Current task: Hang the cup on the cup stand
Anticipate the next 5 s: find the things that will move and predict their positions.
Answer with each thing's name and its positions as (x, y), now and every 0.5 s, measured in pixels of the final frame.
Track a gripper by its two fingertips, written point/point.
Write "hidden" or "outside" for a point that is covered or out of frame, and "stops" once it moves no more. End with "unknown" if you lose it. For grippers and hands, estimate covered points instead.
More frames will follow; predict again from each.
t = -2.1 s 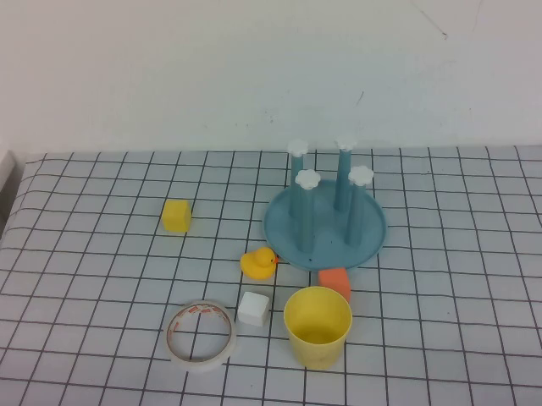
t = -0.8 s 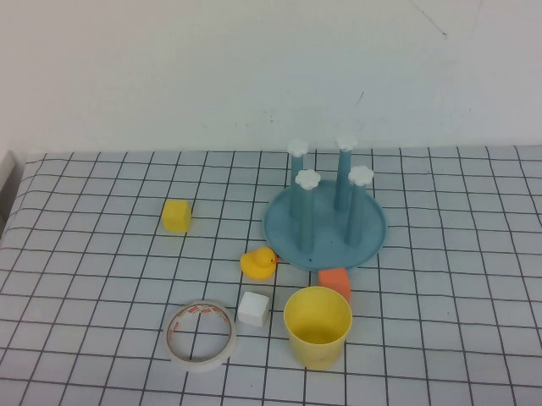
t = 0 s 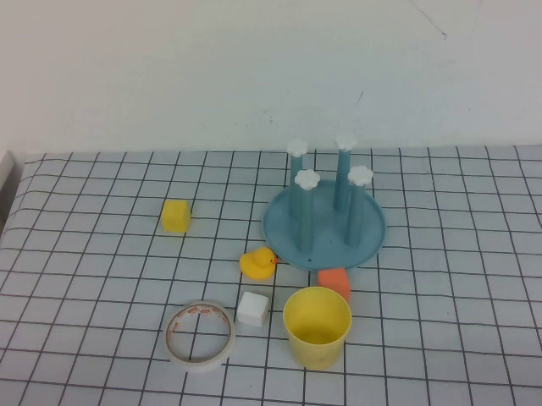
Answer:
yellow plastic cup: (318, 327) (318, 327) (318, 327) (318, 327) (318, 327) (309, 322) (287, 310) (265, 297) (261, 254) (261, 202) (261, 151)
robot's left gripper: outside (10, 303)/(10, 303) (141, 245)/(141, 245) (264, 273)/(264, 273) (289, 274)/(322, 304) (283, 299)/(310, 323) (296, 299)/(297, 300) (263, 261)/(264, 262) (227, 192)/(228, 193) (220, 108)/(222, 109) (228, 111)/(230, 112)
robot's right gripper: outside outside outside outside outside outside outside outside outside (540, 289)/(539, 295) (388, 148)/(395, 190)

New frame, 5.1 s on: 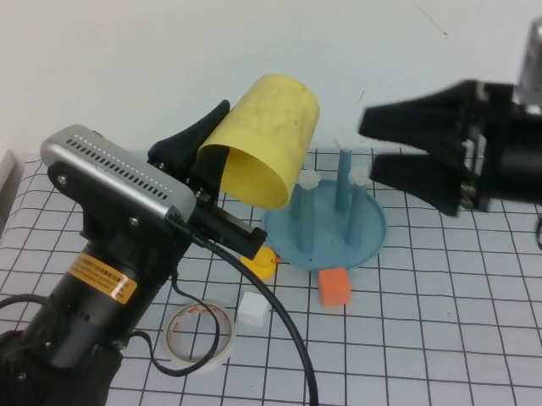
yellow plastic cup: (261, 141) (251, 136) (241, 130) (241, 132) (243, 136) (243, 133) (272, 94) (291, 72) (293, 75) (296, 122) (294, 155)
robot's left gripper: (228, 110)/(230, 111) (215, 107)/(217, 108) (214, 104)/(215, 105) (220, 106)/(222, 106) (224, 113)/(226, 114) (212, 115)/(245, 130) (142, 143)/(192, 166) (109, 311)/(110, 311) (113, 360)/(114, 360) (117, 368)/(117, 368) (118, 370)/(118, 370)
robot's right gripper: (361, 123)/(371, 165) (264, 82)/(283, 123) (245, 81)/(267, 122) (243, 80)/(265, 123) (245, 82)/(267, 124) (240, 89)/(263, 128) (271, 37)/(297, 58) (294, 60)/(330, 25) (274, 70)/(306, 41) (274, 116)/(304, 92) (283, 116)/(321, 101)

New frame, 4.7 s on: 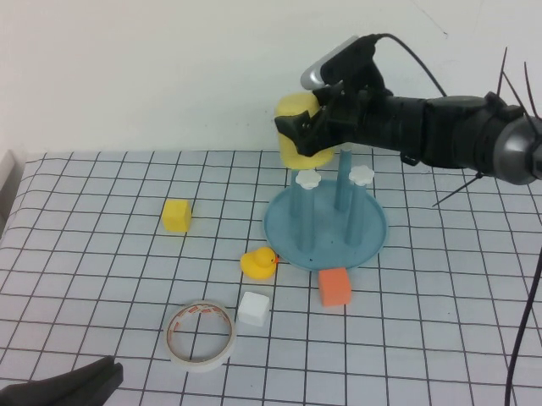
yellow plastic cup: (304, 131) (288, 171) (302, 171) (297, 171) (290, 171) (297, 170) (294, 172) stops
robot's left gripper: (117, 369)/(117, 369) (116, 384)/(116, 384) outside outside stops
robot's right gripper: (281, 122)/(314, 98) (275, 84)/(305, 77) (295, 42)/(295, 42) (427, 77)/(428, 76) outside outside outside outside outside stops

